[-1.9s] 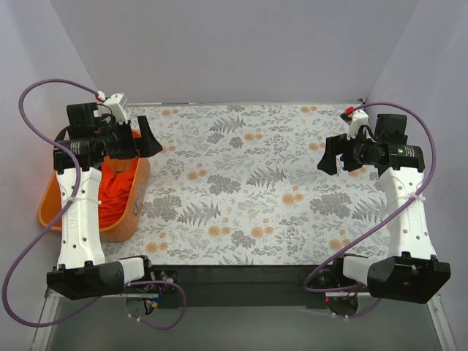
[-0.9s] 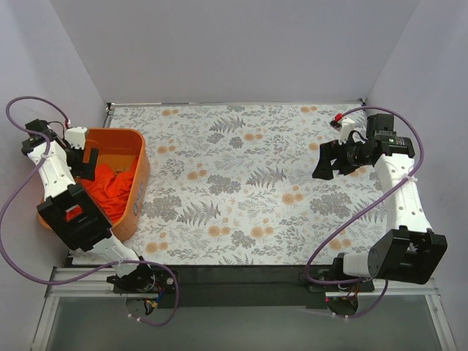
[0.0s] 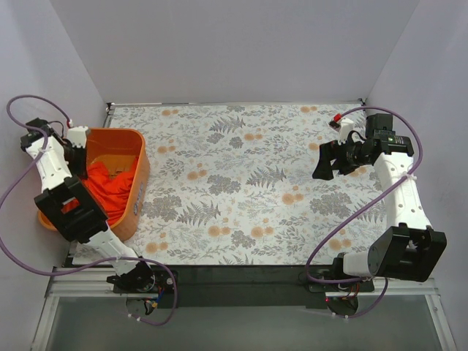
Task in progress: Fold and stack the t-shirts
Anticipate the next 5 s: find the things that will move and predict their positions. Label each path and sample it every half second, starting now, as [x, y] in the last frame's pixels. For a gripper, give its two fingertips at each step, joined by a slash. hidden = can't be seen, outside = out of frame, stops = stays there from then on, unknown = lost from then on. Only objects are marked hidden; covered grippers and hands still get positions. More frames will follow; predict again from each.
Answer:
orange t-shirt: [102, 193] [91, 146] [127, 83] [214, 125] [259, 183] [259, 184] [260, 184] [260, 184] [257, 180] stops
robot's left gripper: [86, 177]/[88, 177] [52, 71]/[55, 72] outside [215, 15]/[216, 16] [229, 114]/[245, 122] [206, 192]/[220, 196] [211, 205]/[224, 208] [202, 184]/[204, 184] [185, 170]/[198, 172] [209, 210]/[216, 222] [207, 225]/[208, 227]
robot's right gripper: [313, 175]/[331, 168] [314, 172]/[332, 164] [315, 169]/[333, 161] [314, 168]/[332, 161] [317, 170]/[335, 161] [295, 178]/[308, 171] [292, 178]/[301, 175] [315, 177]/[315, 177] [314, 189]/[321, 186] [319, 192]/[325, 188] [312, 199]/[321, 194]

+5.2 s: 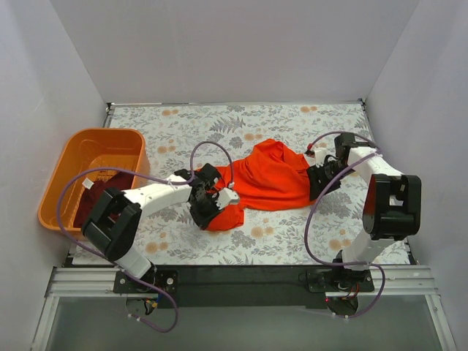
orange t-shirt: [257, 184] [252, 164] [252, 159] [256, 166] [259, 173] [259, 173] [259, 173] [252, 151] [242, 115] [266, 127] [263, 154]
robot's left gripper: [205, 227]/[206, 228] [201, 139]/[202, 140] [190, 127]/[192, 128] [187, 132]/[188, 133] [190, 140]/[191, 140] [190, 141]/[191, 142] [190, 146]/[191, 147] [183, 137]/[185, 137] [150, 71]/[152, 71] [71, 63]/[75, 64] [145, 51]/[147, 52]
robot's right gripper: [310, 199]/[318, 196] [314, 154]/[314, 154] [317, 159]/[317, 159] [309, 172]/[317, 165] [323, 183]/[325, 180] [307, 211]/[309, 208] [306, 217]/[309, 212] [318, 186]/[318, 186] [367, 76]/[367, 76] [462, 52]/[462, 52] [370, 65]/[370, 65]

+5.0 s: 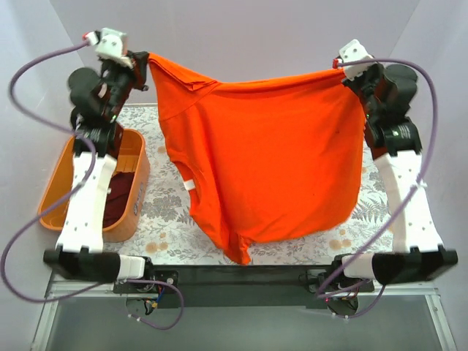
orange t-shirt: [263, 155] [271, 53] [254, 88] [254, 100] [275, 97] [333, 150] [360, 180] [355, 171] [354, 172] [319, 184] [280, 198]
robot's left gripper: [145, 51]/[147, 52] outside [177, 94]/[178, 95] [171, 74]/[173, 75] [136, 47]/[139, 48] [138, 34]/[140, 35] [231, 155]/[239, 162] [290, 190]/[298, 201] [329, 201]/[337, 216] [325, 208]/[326, 209] [239, 194]/[239, 196]
robot's right gripper: [370, 65]/[370, 65] [388, 7]/[388, 7] [336, 87]/[336, 87] [347, 79]/[347, 79] [396, 46]/[396, 46] [404, 42]/[404, 42] [371, 98]/[371, 98] [381, 79]/[381, 79] [384, 86]/[384, 86] [390, 89]/[390, 89] [362, 140]/[362, 140]

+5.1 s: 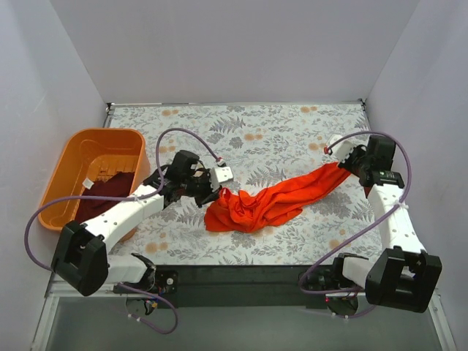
orange t-shirt: [269, 202] [259, 201] [259, 201] [259, 200] [259, 200] [259, 197] [260, 176] [264, 151] [276, 99] [272, 76] [257, 104]
robot's left gripper: [221, 197]/[221, 199] [190, 189]/[193, 193] [215, 165]/[223, 177] [221, 169]/[225, 183] [229, 172]/[230, 186] [230, 171]/[230, 173] [190, 124]/[192, 125] [153, 85]/[156, 86] [183, 19]/[185, 19] [160, 1]/[163, 2] [182, 120]/[184, 121]
robot's right gripper: [356, 159]/[356, 159] [359, 187]/[359, 187] [353, 187]/[353, 187] [352, 183]/[352, 183] [353, 183]/[353, 183] [354, 179]/[354, 179] [364, 151]/[364, 151] [394, 87]/[394, 87] [380, 43]/[380, 43] [391, 20]/[391, 20] [338, 111]/[338, 111]

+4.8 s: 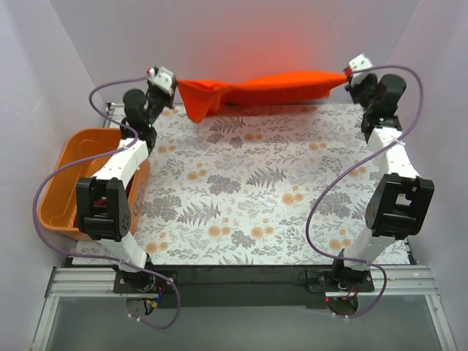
orange t-shirt: [257, 91] [256, 121] [256, 134] [251, 168] [252, 168] [253, 174] [256, 191] stops
robot's left gripper: [175, 79]/[177, 80] [180, 106]/[181, 107] [174, 172]/[175, 174] [171, 214]/[174, 227] [189, 182]/[192, 184] [181, 208]/[183, 209] [194, 180]/[198, 182] [199, 121]/[209, 124] [205, 128]/[216, 131] [208, 124]/[220, 127] [215, 125]/[216, 125]
robot's right gripper: [353, 78]/[353, 78] [340, 110]/[340, 110] [344, 153]/[344, 153] [341, 211]/[342, 189] [327, 180]/[330, 177] [336, 202]/[337, 201] [337, 171]/[337, 170] [329, 139]/[334, 136] [327, 146]/[334, 141] [326, 145]/[333, 141] [329, 142]/[329, 142]

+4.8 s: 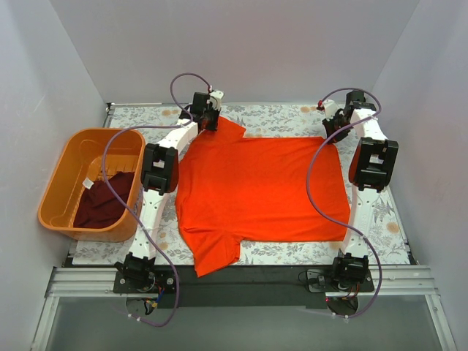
orange t-shirt: [257, 191] [257, 190] [257, 189] [257, 196] [257, 203] stops
robot's left gripper: [214, 125]/[217, 126] [214, 122]/[215, 122] [212, 111]/[213, 112] [209, 144]/[211, 145] [206, 185]/[208, 186] [197, 178]/[208, 186] [206, 161]/[219, 168] [214, 207]/[215, 208] [201, 191]/[206, 198] [183, 164]/[197, 167] [186, 174]/[195, 174]
robot's right gripper: [329, 143]/[329, 143] [328, 140]/[328, 140] [332, 137]/[332, 137] [334, 153]/[334, 153] [333, 166]/[333, 166] [335, 175]/[338, 170] [334, 156]/[338, 151] [331, 165]/[334, 161] [338, 170]/[342, 167] [339, 164]/[345, 162] [338, 166]/[340, 166]

